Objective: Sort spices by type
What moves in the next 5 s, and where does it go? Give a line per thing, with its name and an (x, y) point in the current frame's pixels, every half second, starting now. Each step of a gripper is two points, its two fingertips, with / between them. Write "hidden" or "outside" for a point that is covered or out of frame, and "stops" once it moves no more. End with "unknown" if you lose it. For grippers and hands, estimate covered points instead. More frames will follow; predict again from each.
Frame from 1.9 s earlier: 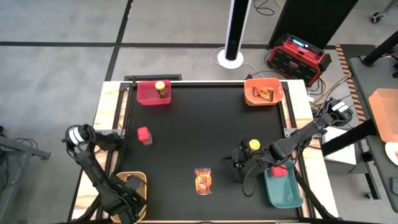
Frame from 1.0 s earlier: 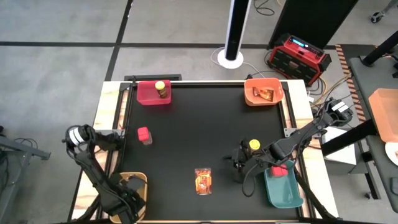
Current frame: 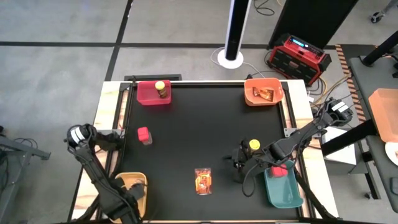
left gripper: (129, 190)/(137, 197) (129, 190)/(137, 197) (129, 190)/(137, 197) (130, 189)/(139, 196) (129, 190)/(138, 196) (129, 189)/(138, 196) (130, 190)/(138, 197) (133, 189)/(139, 198) (136, 187)/(140, 198) (131, 188)/(135, 198) (135, 184)/(139, 195)

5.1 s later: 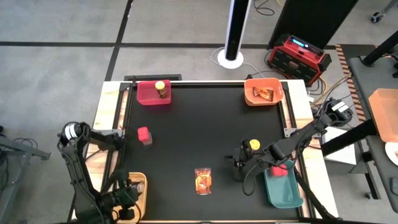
clear jar of pinkish spice: (139, 188) (139, 184) hidden (141, 191) (151, 188) (160, 186) (168, 187) (174, 184) (176, 184) stops
left gripper: (137, 183)/(140, 194) (137, 179)/(140, 190) (129, 184)/(133, 195) (140, 186)/(143, 197) (150, 183)/(152, 195) (158, 181)/(161, 192) (165, 182)/(169, 192) (171, 179)/(176, 189) (172, 180)/(177, 190) stops
right gripper: (225, 156)/(227, 159) (225, 156)/(227, 159) (225, 156)/(227, 159) (212, 163)/(215, 166) (188, 177)/(189, 181) (178, 182)/(179, 190) (175, 178)/(178, 199) (174, 176)/(177, 197) (173, 176)/(176, 195) (173, 175)/(175, 193) (174, 176)/(176, 189)

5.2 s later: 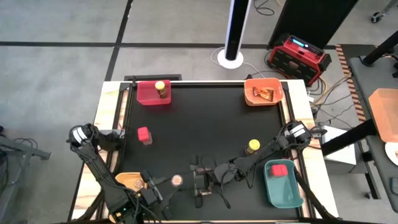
clear jar of pinkish spice: (177, 181) (179, 179) (187, 173) (193, 169) (194, 168) (196, 168) (196, 168) (196, 168) (186, 170) (178, 172) hidden
left gripper: (173, 177)/(179, 187) (171, 178)/(176, 195) (173, 178)/(178, 197) (182, 173)/(185, 192) (188, 167)/(192, 184) (189, 162)/(197, 178) (190, 162)/(198, 175) (192, 164)/(198, 174) (182, 166)/(187, 176) (167, 171)/(173, 180) (149, 178)/(155, 188)
right gripper: (175, 177)/(176, 187) (179, 174)/(178, 185) (188, 169)/(185, 178) (195, 165)/(191, 174) (196, 164)/(192, 173) (198, 163)/(194, 172) (198, 163)/(194, 173) (199, 161)/(193, 174) stops

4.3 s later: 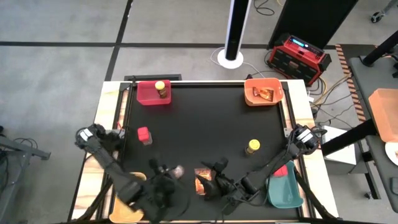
clear jar of pinkish spice: (178, 172) hidden hidden hidden hidden hidden hidden hidden (130, 194) stops
left gripper: (175, 167)/(180, 177) (157, 175)/(162, 185) (138, 183)/(144, 193) (127, 188)/(133, 198) (126, 186)/(133, 199) (133, 181)/(140, 197) (161, 165)/(168, 180) (166, 153)/(170, 169) (176, 162)/(175, 177) (193, 166)/(191, 180) (201, 165)/(200, 182)
right gripper: (201, 162)/(195, 175) (201, 163)/(195, 176) (200, 163)/(195, 176) (200, 164)/(195, 177) (200, 164)/(195, 177) (199, 162)/(195, 175) (210, 146)/(207, 160) (227, 130)/(224, 147) (234, 137)/(231, 153) (236, 151)/(230, 165) (234, 152)/(229, 170)

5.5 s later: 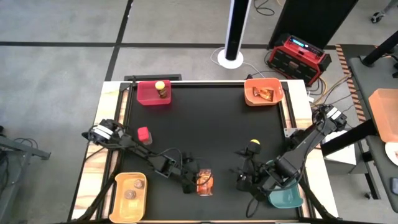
orange spice packet: (205, 182) (204, 182) (207, 180) (213, 176) (218, 173) (220, 171) (222, 168) (227, 144) (229, 102) hidden hidden
left gripper: (204, 168)/(202, 184) (202, 173)/(201, 181) (205, 174)/(204, 179) (210, 172)/(210, 176) (215, 170)/(215, 174) (218, 168)/(217, 174) (214, 161)/(212, 176) (202, 154)/(202, 174) (192, 155)/(196, 171) (187, 154)/(196, 166) (176, 152)/(186, 165)
right gripper: (234, 152)/(229, 170) (233, 154)/(228, 170) (230, 157)/(226, 172) (227, 159)/(224, 175) (224, 162)/(222, 177) (224, 165)/(223, 175) (227, 166)/(226, 171) (229, 143)/(228, 147) (232, 99)/(231, 103) (252, 90)/(252, 94) (261, 89)/(261, 93)

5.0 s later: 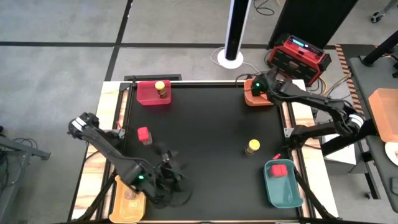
left gripper: (177, 152)/(187, 165) (164, 144)/(163, 162) (159, 139)/(163, 154) (158, 138)/(163, 152) (157, 138)/(163, 152) (157, 139)/(164, 153) (158, 144)/(164, 159) (159, 151)/(162, 170) (167, 157)/(165, 174) (156, 136)/(154, 150) (164, 126)/(156, 143)
right gripper: (261, 89)/(261, 93) (261, 91)/(261, 95) (261, 91)/(261, 96) (261, 91)/(261, 96) (261, 88)/(261, 99) (250, 86)/(247, 97) (240, 105)/(239, 117) (232, 136)/(234, 149) (235, 152)/(233, 163) (236, 152)/(234, 162) (234, 154)/(236, 161)

